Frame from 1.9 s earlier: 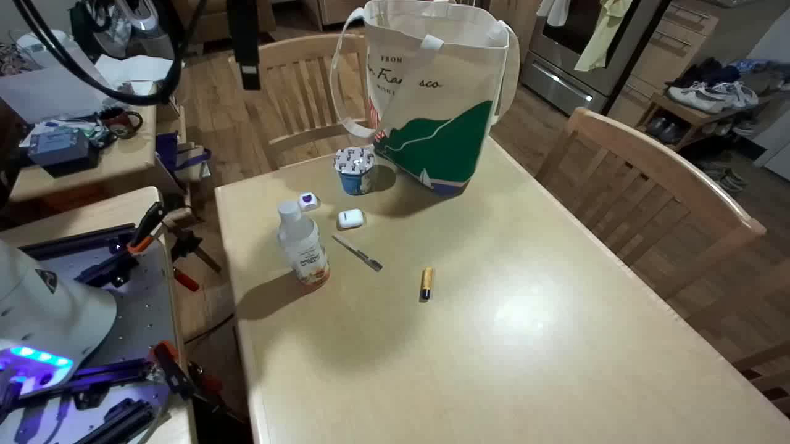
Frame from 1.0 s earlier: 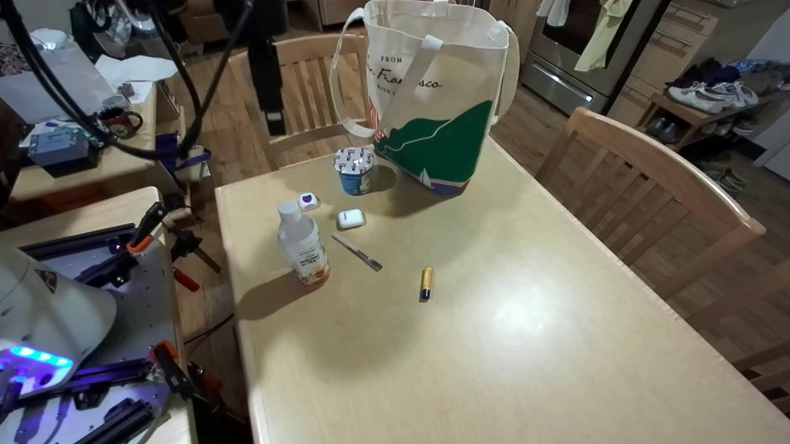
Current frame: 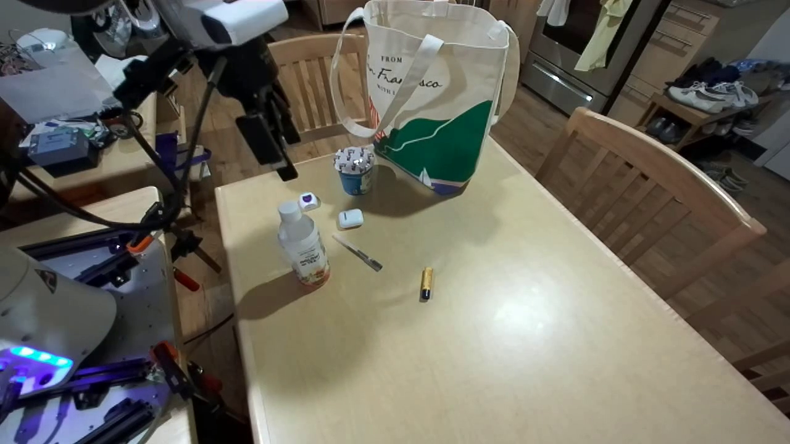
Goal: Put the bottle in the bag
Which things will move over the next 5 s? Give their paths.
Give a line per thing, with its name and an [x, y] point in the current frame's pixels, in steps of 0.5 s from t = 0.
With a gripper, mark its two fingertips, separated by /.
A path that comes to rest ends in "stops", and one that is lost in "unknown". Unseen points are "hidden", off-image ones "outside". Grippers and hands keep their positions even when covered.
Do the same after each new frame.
clear oolong tea bottle: [304, 247] [304, 247] [304, 247] [304, 247] [304, 247] [304, 247] [302, 245] [295, 235] [338, 148] [400, 91] [475, 42]
gripper: [289, 178]/[293, 145] [311, 197]/[317, 153] [274, 216]/[284, 171] [253, 230]/[261, 190] [273, 233]/[275, 192] [291, 231]/[291, 200] [290, 225]/[290, 209] [282, 211]/[283, 197] [312, 72]/[310, 70] [346, 29]/[341, 32] outside

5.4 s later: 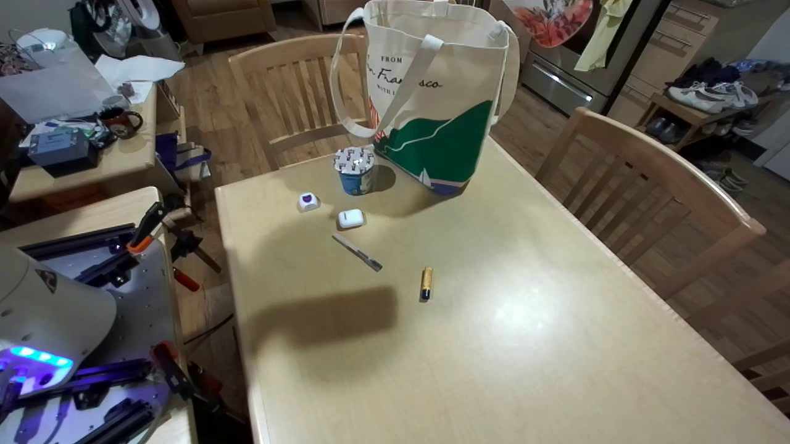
clear oolong tea bottle: [541, 6] [477, 7] [473, 4] [457, 5] [441, 6] [439, 43] [437, 80] [463, 63] [470, 65] hidden hidden
white and green canvas tote bag: [431, 95] [431, 95] [431, 95] [431, 95] [431, 95] [414, 98] [397, 101] [421, 96] [432, 95] stops
gripper: outside outside outside outside outside outside [454, 40]/[435, 39] [484, 12]/[464, 14] [479, 16]/[461, 17] [471, 47]/[454, 46] [473, 61]/[445, 58]

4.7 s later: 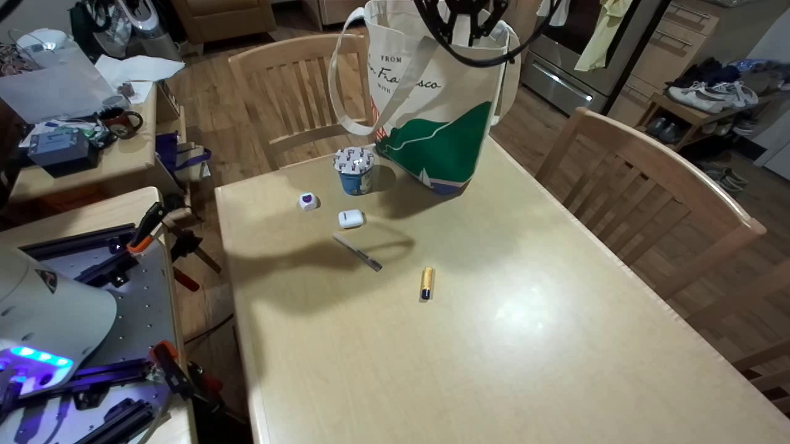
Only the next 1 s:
gripper: [467, 58]/[450, 57] [483, 52]/[445, 49] [511, 19]/[460, 17]

